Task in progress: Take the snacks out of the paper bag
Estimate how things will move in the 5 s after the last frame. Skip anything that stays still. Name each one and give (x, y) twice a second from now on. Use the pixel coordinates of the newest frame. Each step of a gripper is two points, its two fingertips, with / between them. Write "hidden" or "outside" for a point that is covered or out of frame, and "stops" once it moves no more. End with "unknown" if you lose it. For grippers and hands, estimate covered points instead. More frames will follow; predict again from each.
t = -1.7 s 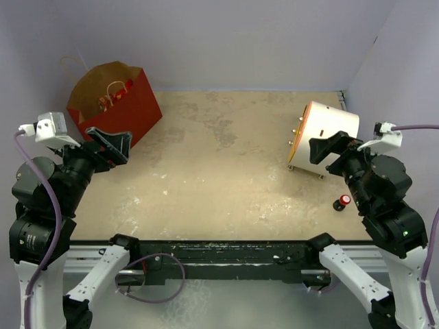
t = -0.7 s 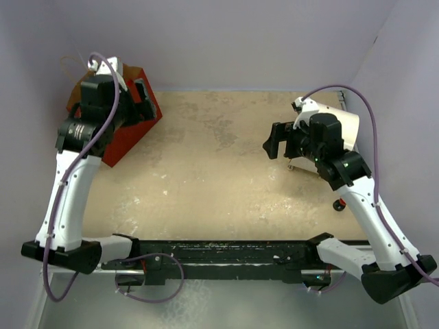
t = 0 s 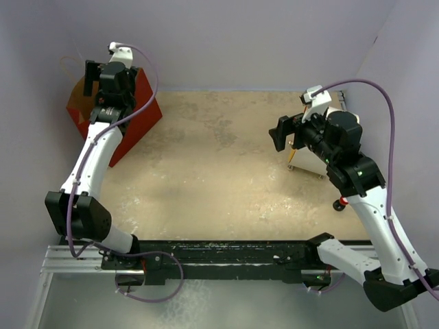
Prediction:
red paper bag: (115, 111) (115, 111) (115, 112) (121, 120) (148, 142) (183, 157) (185, 153) stops
large red cookie pack: hidden hidden (118, 100) (123, 111) (146, 135) (177, 151) stops
silver snack packet: hidden hidden hidden hidden (160, 128) (191, 143) stops
robot's left gripper: (88, 80)/(116, 84) (97, 91)/(116, 90) (117, 97)/(117, 97) (132, 108)/(132, 108) (180, 115)/(180, 115) (206, 113)/(214, 111) (174, 102)/(195, 97) (123, 149)/(143, 133) (148, 159)/(159, 145) (146, 153)/(152, 144) (141, 143)/(141, 143)
robot's right gripper: (271, 129)/(297, 119) (272, 127)/(298, 117) (270, 127)/(296, 117) (267, 126)/(293, 116) (264, 127)/(289, 118) (263, 128)/(287, 120) (255, 130)/(279, 123) (242, 125)/(262, 119) (221, 117)/(235, 112) (204, 115)/(216, 111) (203, 116)/(204, 116)

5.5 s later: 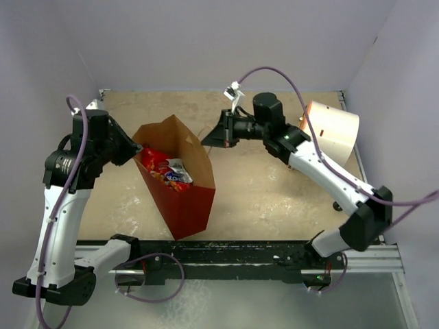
red paper bag: (177, 175) (172, 175) (160, 173) (165, 181) (167, 186) (167, 185) (167, 185) (166, 185) (165, 184) (167, 186) (163, 180)
large red cookie pack: (165, 172) (157, 158) (163, 159) (184, 179) (185, 186) (185, 186) (185, 186) (184, 186) (183, 186) (176, 185) (177, 168)
silver snack packet: (180, 171) (171, 163) hidden (195, 179) (196, 189) (195, 190) hidden hidden hidden (187, 201) (172, 192)
robot's left gripper: (141, 146)/(141, 146) (135, 130)/(135, 130) (147, 120)/(147, 120) (165, 139)/(165, 139) (163, 135)/(163, 135) (163, 137)/(163, 137) (164, 137)/(164, 137) (166, 138)/(166, 138) (164, 137)/(164, 137) (162, 138)/(162, 138) (161, 138)/(161, 138)
robot's right gripper: (202, 140)/(202, 140) (204, 149)/(204, 149) (188, 166)/(189, 165) (215, 192)/(223, 184) (218, 177)/(232, 158) (196, 198)/(191, 169) (195, 202)/(181, 182) (182, 194)/(172, 183) (174, 188)/(174, 188) (175, 172)/(175, 172) (185, 152)/(185, 152)

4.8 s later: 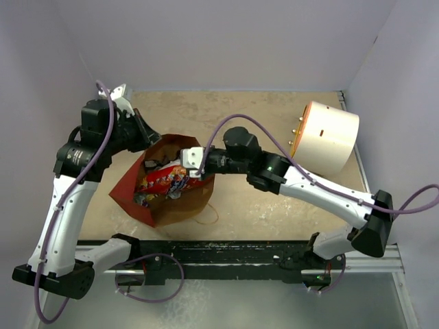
red paper bag: (165, 182) (160, 175) (159, 170) (163, 176) (165, 179) (163, 177) (163, 177) (163, 177) (165, 182) (165, 186) (165, 187)
large red cookie pack: (171, 179) (186, 148) (233, 122) (236, 135) (232, 132) (240, 135) (247, 144) (254, 158) stops
silver snack packet: (174, 194) (168, 188) (167, 186) (169, 189) (169, 190) (169, 189) (169, 189) (169, 189) (171, 191) (172, 192) hidden
brown and purple M&M's packet: (174, 159) (173, 169) (176, 165) stops
robot's left gripper: (161, 136)/(161, 136) (159, 136)/(159, 136) (160, 136)/(160, 136) (160, 136)/(160, 136) (162, 140)/(162, 140) (163, 140)/(163, 140) (170, 136)/(170, 136) (171, 141)/(171, 141) (175, 144)/(175, 144) stops
robot's right gripper: (180, 161)/(180, 161) (203, 126)/(203, 126) (250, 104)/(250, 104) (246, 116)/(246, 116) (226, 114)/(226, 114) (241, 113)/(241, 113) (260, 118)/(267, 117) (255, 134)/(264, 133) (220, 140)/(234, 132) (191, 196)/(192, 168) (179, 207)/(169, 185)

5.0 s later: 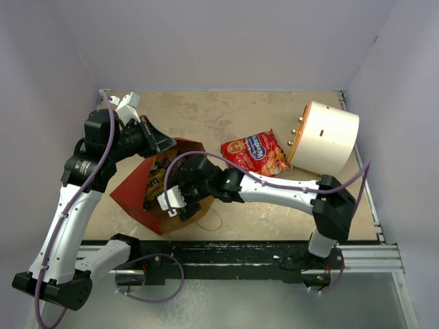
red paper bag: (165, 187) (165, 188) (166, 188) (166, 184) (165, 181) (164, 178) (164, 176) (163, 175) (164, 177) (165, 179) (167, 184)
silver snack packet: hidden hidden hidden hidden (190, 180) (206, 183) (233, 188) (251, 194) (261, 198) stops
robot's right gripper: (178, 207)/(168, 185) (181, 202)/(172, 183) (172, 189)/(168, 178) (175, 186)/(175, 186) (181, 182)/(181, 182) (233, 164)/(233, 164) (257, 191)/(257, 191) (252, 191)/(252, 191) (262, 190)/(268, 190) (252, 188)/(272, 187) (224, 173)/(239, 162)

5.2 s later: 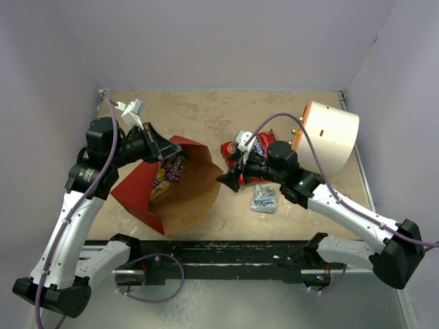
yellow M&M's packet: (159, 191) (159, 191) (159, 191) hidden hidden (162, 195) (176, 193) (206, 168) (244, 155) (250, 189) (247, 197)
robot's right gripper: (216, 178)/(226, 159) (187, 208)/(182, 183) (170, 201)/(165, 181) (169, 200)/(164, 185) (167, 192)/(165, 186) (173, 191)/(172, 187) (189, 188)/(188, 184) (220, 174)/(222, 169) (260, 166)/(264, 165) (250, 199)/(253, 199) (249, 205)/(253, 206)

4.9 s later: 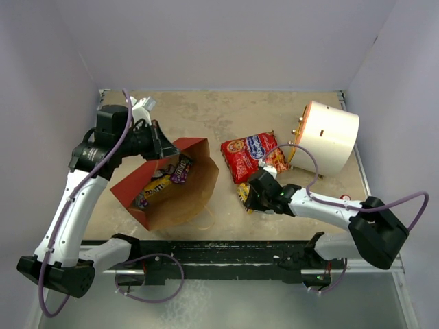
red paper bag: (167, 185) (169, 189) (169, 189) (167, 186) (167, 189) (168, 187) (170, 183) (174, 179) (173, 176) (168, 158) (168, 165)
brown and purple M&M's packet: (182, 169) (182, 171) (182, 171) (182, 169) (182, 170) (182, 168) (183, 167) (190, 174) (201, 169) (231, 142) (232, 174)
robot's left gripper: (180, 151)/(180, 151) (176, 151)/(176, 151) (175, 153)/(175, 153) (178, 148)/(178, 148) (177, 144)/(177, 144) (177, 145)/(177, 145) (177, 145)/(177, 145) (175, 142)/(175, 142) (167, 129)/(167, 129) (141, 121)/(141, 121) (147, 128)/(147, 128)
robot's right gripper: (246, 204)/(250, 205) (244, 192)/(263, 193) (220, 186)/(232, 168) (177, 207)/(173, 184) (174, 200)/(177, 180) (176, 180)/(181, 169) (179, 172)/(180, 171) (189, 184)/(189, 184) (201, 179)/(201, 179) (230, 155)/(230, 155) (234, 187)/(234, 187)

